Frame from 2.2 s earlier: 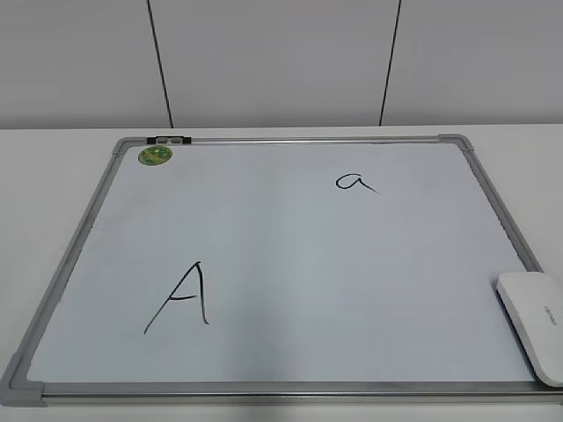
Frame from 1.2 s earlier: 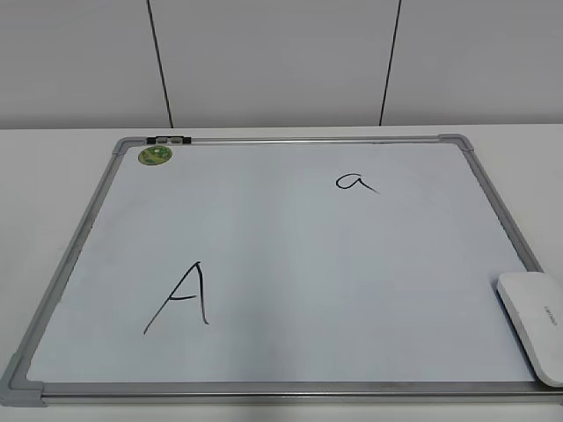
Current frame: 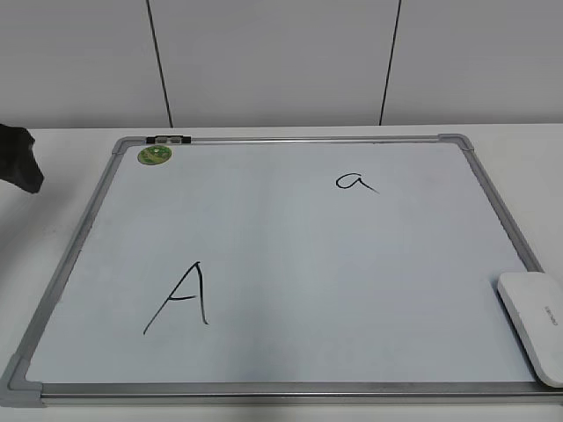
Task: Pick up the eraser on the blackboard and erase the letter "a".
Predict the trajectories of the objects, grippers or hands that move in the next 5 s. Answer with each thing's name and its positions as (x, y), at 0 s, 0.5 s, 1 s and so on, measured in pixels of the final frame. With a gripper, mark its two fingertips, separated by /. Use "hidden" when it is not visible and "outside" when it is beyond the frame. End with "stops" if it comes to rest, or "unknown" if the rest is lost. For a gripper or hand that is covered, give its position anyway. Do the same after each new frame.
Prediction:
robot's left gripper: (16, 158)/(67, 161) (70, 191)/(107, 191) (86, 221)/(114, 220) (102, 219)/(124, 217) (97, 222)/(113, 219) (102, 222)/(111, 220) (102, 222)/(111, 220) (100, 226)/(111, 223) stops

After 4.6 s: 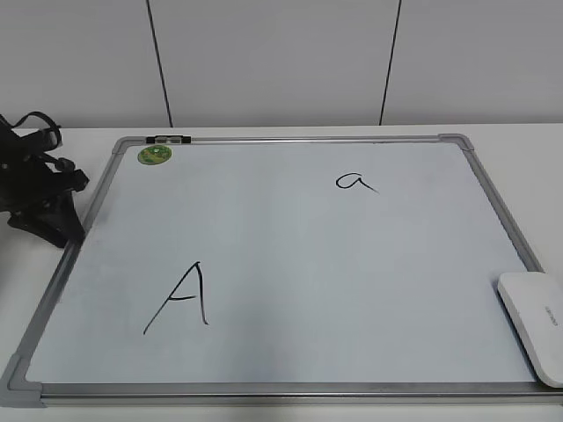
white board eraser: (538, 328) (538, 328) (538, 328) (538, 328) (538, 328) (538, 328) (538, 328) (538, 328) (538, 328) (539, 322) (534, 280)
robot's right gripper: outside outside outside outside outside (561, 332)/outside (535, 331)/outside (517, 327)/outside (522, 337)/outside (523, 337)/outside (523, 297)/outside

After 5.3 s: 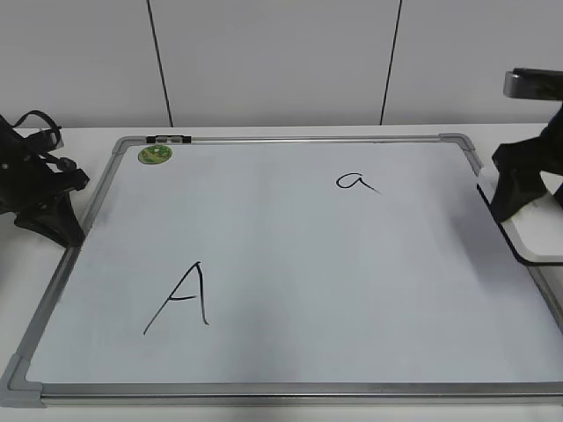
white board eraser: (523, 215) (465, 167) (403, 169) (388, 185) (371, 188) (353, 191) (351, 192) (370, 186) (400, 166) (425, 133) (466, 140)
robot's right gripper: (499, 217)/(546, 217) (434, 163)/(473, 160) (378, 169)/(410, 164) (374, 184)/(405, 179) (362, 188)/(393, 180) (329, 197)/(358, 187) (335, 197)/(364, 184) (352, 192)/(382, 181) (381, 185)/(412, 174) (401, 112)/(437, 101) (450, 151)/(491, 143)

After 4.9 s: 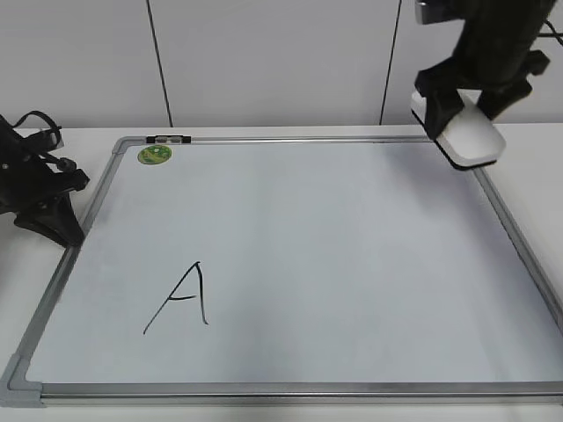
white board eraser: (457, 129) (507, 194) (501, 205) (495, 217) (492, 223) stops
robot's left gripper: (102, 227)/(104, 226) (102, 227)/(104, 226) (102, 227)/(104, 226) (102, 227)/(104, 226) (101, 226)/(105, 225) (85, 164)/(115, 157) (42, 56)/(83, 52) outside outside stops
robot's right gripper: (437, 136)/(477, 127) (480, 196)/(522, 191) (478, 210)/(519, 207) (468, 226)/(508, 224) (469, 185)/(519, 183) (467, 145)/(516, 143) (537, 72)/outside outside outside stops

